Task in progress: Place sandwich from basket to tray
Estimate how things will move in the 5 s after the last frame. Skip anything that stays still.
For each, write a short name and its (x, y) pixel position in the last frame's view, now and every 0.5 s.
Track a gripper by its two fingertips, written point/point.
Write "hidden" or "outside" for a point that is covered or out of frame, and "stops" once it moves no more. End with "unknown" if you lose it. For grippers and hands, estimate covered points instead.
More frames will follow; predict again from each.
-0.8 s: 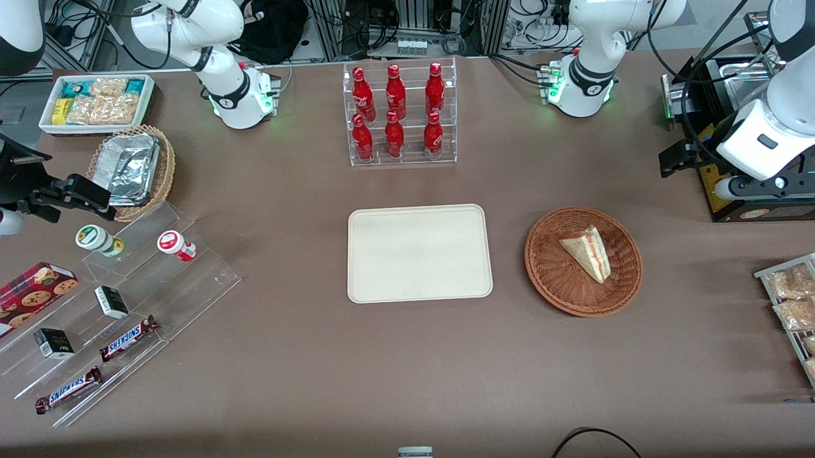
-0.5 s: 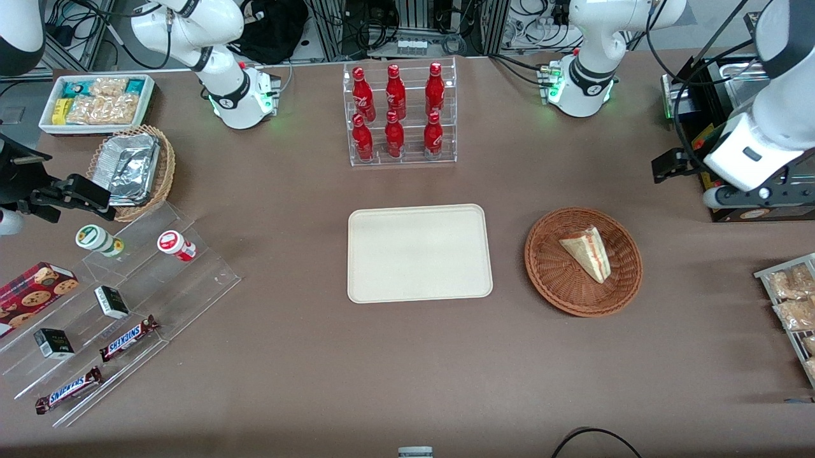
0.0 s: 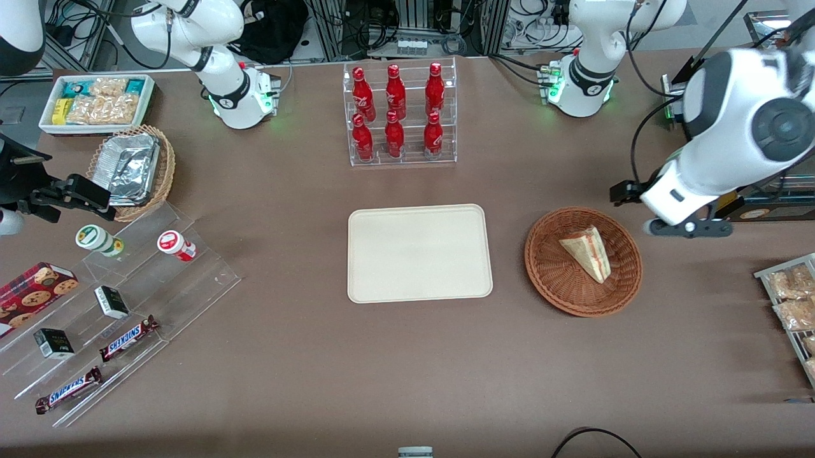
wrapped triangular sandwich: (587, 253) (587, 253) (587, 253) (587, 253) (588, 252) (590, 250) (574, 249) (520, 249) (470, 251) (438, 253) (433, 253)
gripper: (617, 202)/(662, 203) (589, 220)/(628, 222) (581, 232)/(617, 226) (578, 244)/(602, 222) (577, 252)/(595, 230) (582, 249)/(589, 241) (578, 235)/(584, 232) (521, 231)/(527, 228) (460, 235)/(465, 234) (427, 237)/(432, 235) (420, 239)/(425, 237)

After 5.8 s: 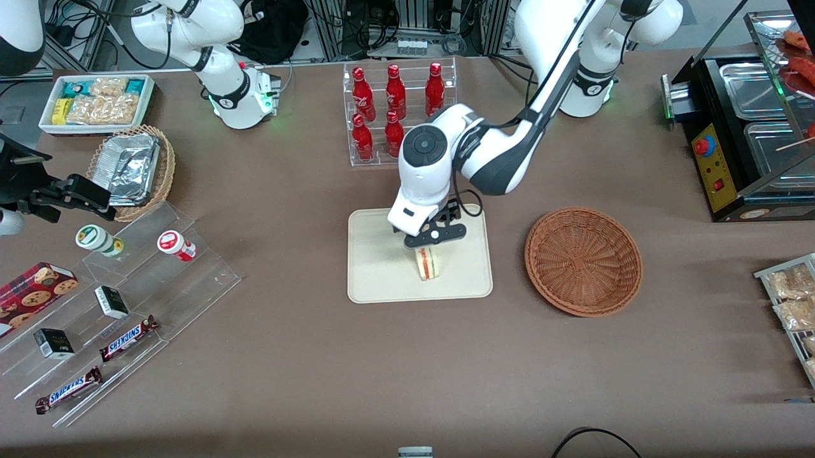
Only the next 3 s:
gripper: (407, 234)/(443, 226) (437, 227)/(474, 218) (487, 230)/(527, 221) (552, 227)/(595, 222) (602, 208)/(647, 206) (630, 190)/(676, 190) (653, 168)/(703, 166)

